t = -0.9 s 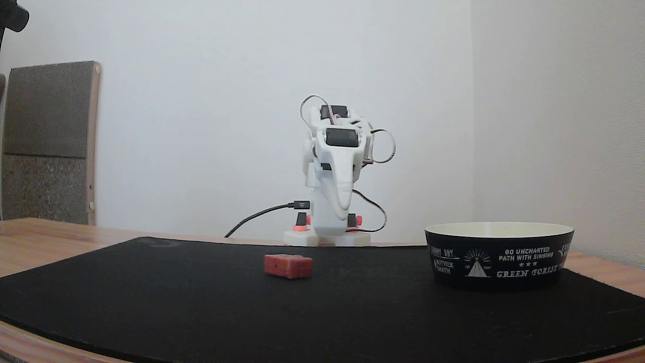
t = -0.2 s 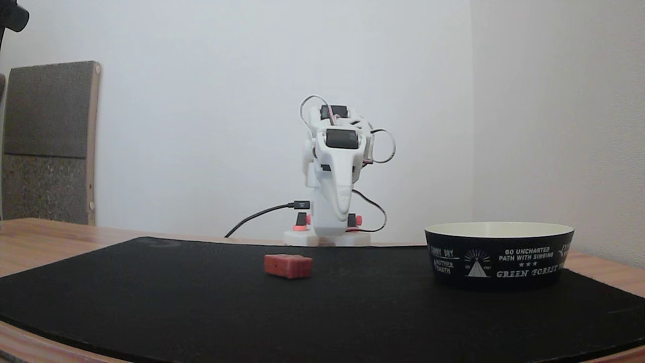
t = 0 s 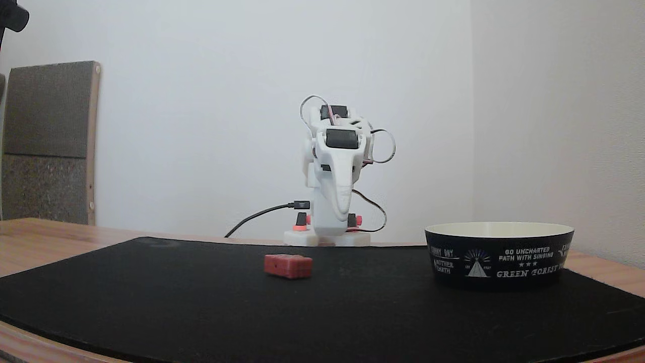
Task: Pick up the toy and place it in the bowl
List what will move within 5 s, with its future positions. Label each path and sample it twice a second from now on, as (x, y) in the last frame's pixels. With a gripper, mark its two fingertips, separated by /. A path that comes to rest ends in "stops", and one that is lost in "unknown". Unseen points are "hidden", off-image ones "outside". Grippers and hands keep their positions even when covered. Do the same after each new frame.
red toy block: (288, 266) (288, 266) (288, 266) (288, 266) (288, 266) (288, 266) (290, 266) (306, 235) (376, 184) (448, 194) hidden
white robot gripper: (345, 211)/(342, 219) (345, 211)/(342, 219) (350, 157)/(342, 219) (307, 185)/(324, 222) (280, 218)/(313, 235) (264, 254)/(307, 253) (262, 276)/(301, 265) (286, 245)/(310, 237) (366, 188)/(372, 194) (447, 170)/(423, 193) (388, 166)/(386, 178)

